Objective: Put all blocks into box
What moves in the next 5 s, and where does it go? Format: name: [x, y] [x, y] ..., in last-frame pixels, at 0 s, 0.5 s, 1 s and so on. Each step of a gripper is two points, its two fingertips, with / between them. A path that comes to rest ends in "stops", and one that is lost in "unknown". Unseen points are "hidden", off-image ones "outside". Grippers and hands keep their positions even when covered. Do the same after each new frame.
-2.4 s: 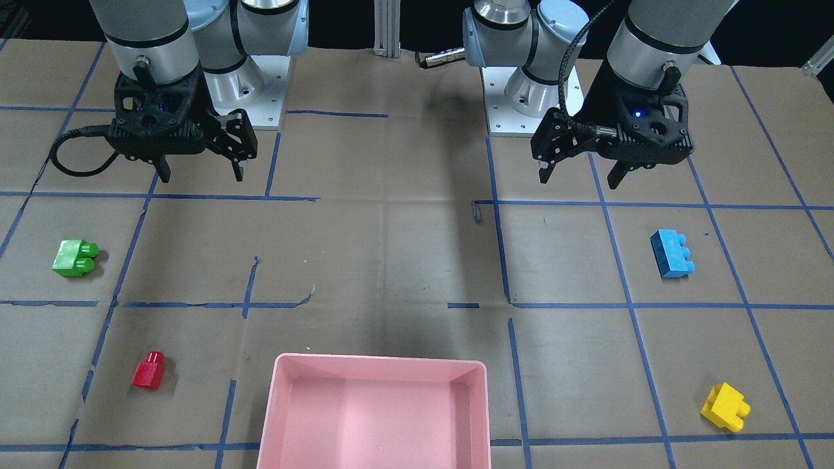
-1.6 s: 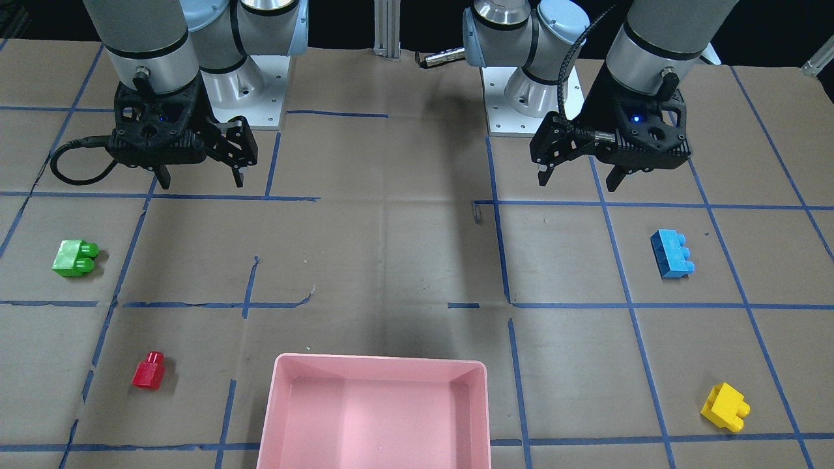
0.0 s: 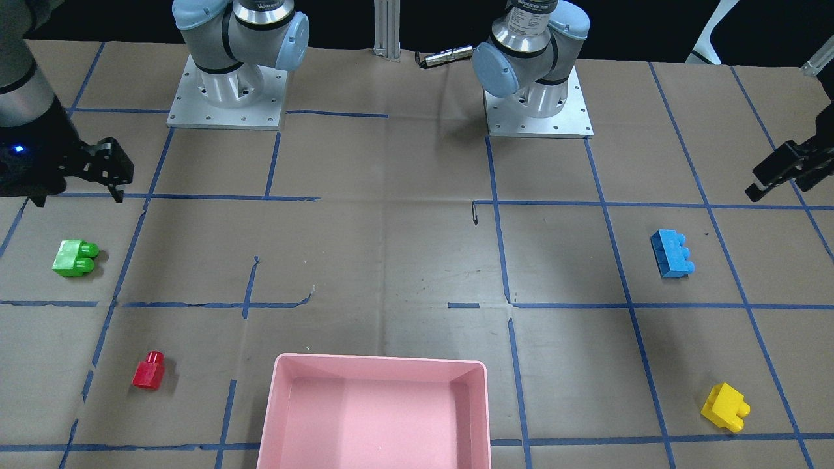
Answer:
blue block: [672, 253] [672, 253] [672, 253] [672, 253] [672, 253] [672, 253] [677, 253] [685, 254] [720, 254] [759, 269] [730, 315]
robot's left gripper: [793, 191]/[747, 200] [799, 211]/[754, 216] [751, 235]/[708, 236] [712, 256]/[674, 257] [692, 264]/[656, 264] [682, 262]/[648, 261] [680, 262]/[651, 262] [682, 263]/[658, 263] [730, 264]/[702, 264] [800, 271]/[766, 271] [779, 318]/[740, 317]
robot's right gripper: [121, 199]/[48, 202] [58, 234]/outside [65, 260]/[8, 259] [91, 258]/[40, 258] [85, 258]/[34, 258] [93, 259]/[44, 260] [100, 258]/[52, 259] [99, 255]/[54, 256] stops

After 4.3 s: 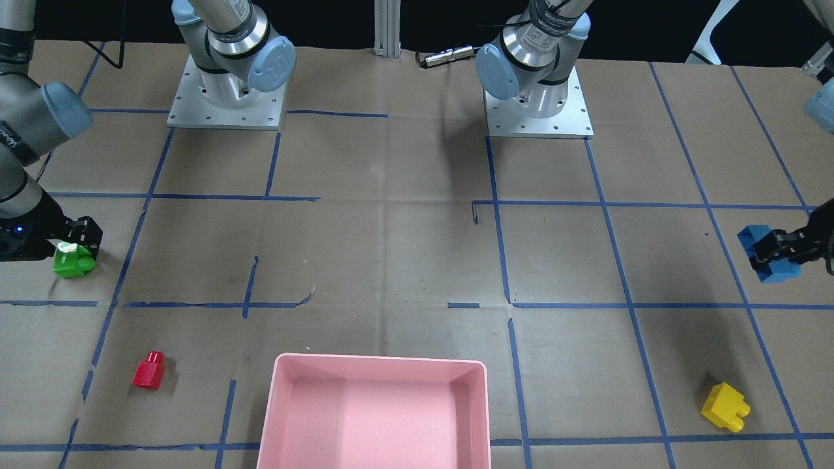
green block: [74, 259] [71, 258] [68, 257] [64, 263] [61, 292] [72, 323] [158, 360] [244, 398] [326, 434] [339, 433] [340, 436]
blue block: [769, 253] [740, 298] [711, 344] [657, 388] [517, 424] [400, 455] [408, 456] [417, 457] [425, 459] stops
robot's left gripper: [779, 265]/[748, 266] [799, 299]/[761, 298] [744, 348]/[704, 350] [692, 410]/[649, 416] [553, 468]/outside outside [476, 449]/outside [595, 404]/[532, 427] [764, 373]/[698, 381] outside/[790, 353] outside/[777, 352]
robot's right gripper: [95, 252]/[55, 253] [95, 252]/[56, 253] [95, 253]/[62, 254] [76, 251]/[40, 253] [28, 273]/outside [109, 306]/[55, 326] [203, 325]/[155, 355] [271, 357]/[225, 391] [345, 409]/[305, 447] [369, 410]/[319, 461] [351, 390]/[292, 444]

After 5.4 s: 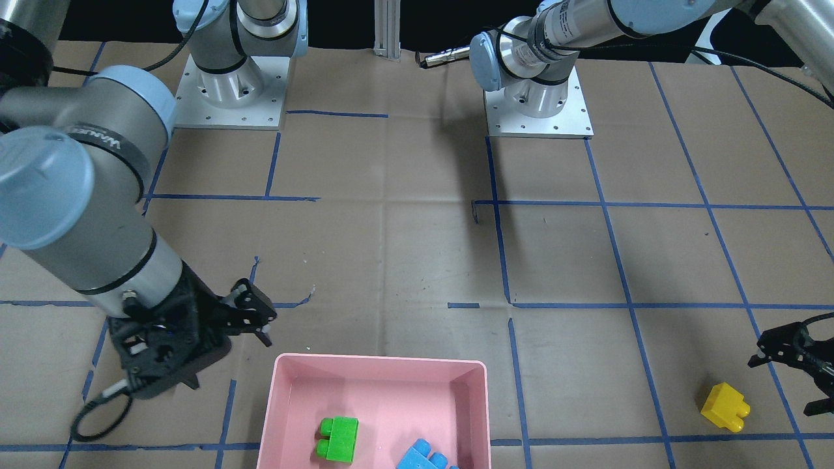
red block: [149, 370] [149, 370] [149, 370] [149, 370] [149, 370] [135, 370] [119, 369] [104, 363] [139, 365] [251, 388] [322, 405]
yellow block: [725, 406] [725, 406] [725, 406] [725, 406] [729, 410] [754, 403] [782, 394] [766, 394] [679, 407] [573, 421] [548, 428]
robot's left gripper: [803, 408]/[752, 364] [766, 421]/[723, 382] [753, 421]/[712, 385] [750, 425]/[713, 393] [745, 426]/[712, 398] [754, 427]/[724, 403] [813, 419]/[774, 397] [787, 402]/[746, 393] [699, 406]/[660, 411] [596, 413]/[559, 427] [565, 420]/[528, 438]
robot's right gripper: [269, 347]/[204, 385] [172, 334]/[104, 349] [163, 349]/[106, 350] [176, 362]/[127, 359] [171, 372]/[125, 368] [171, 372]/[133, 369] [150, 375]/[130, 374] [116, 361]/[91, 362] [137, 357]/[109, 363] [264, 383]/[239, 393] [352, 409]/[322, 421]

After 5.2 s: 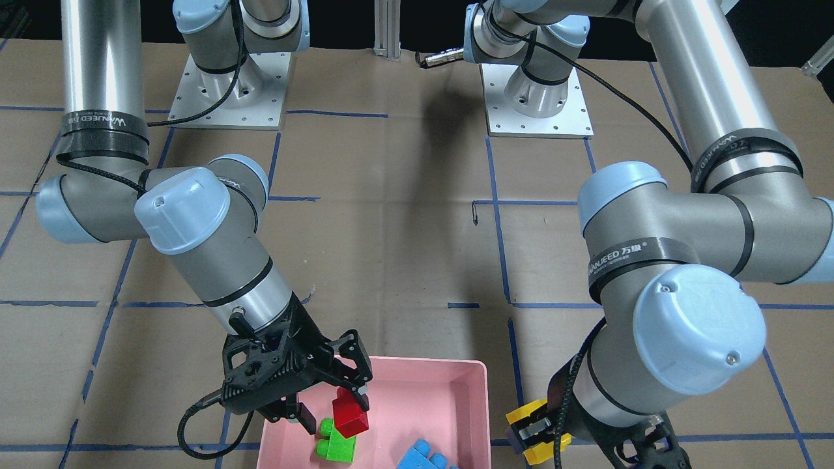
red block: [349, 412] [358, 408] [366, 403] [374, 399] stops
yellow block: [538, 431] [507, 438] [475, 445] [444, 451] [445, 417] [448, 397] stops
robot's left gripper: [558, 421]/[522, 440] [541, 424]/[504, 444] [510, 427]/[474, 450] [461, 428]/[423, 453] [476, 421]/[420, 457] [585, 378]/[523, 407] [640, 282]/[570, 282] [617, 191]/[551, 175] [610, 181]/[545, 164] [624, 176]/[557, 168] [623, 181]/[557, 174]
robot's right gripper: [362, 408]/[319, 426] [338, 398]/[274, 422] [282, 391]/[218, 414] [181, 350]/[116, 362] [133, 241]/[61, 243] [211, 138]/[138, 145] [279, 145]/[214, 151] [270, 154]/[206, 159] [260, 154]/[196, 158] stops

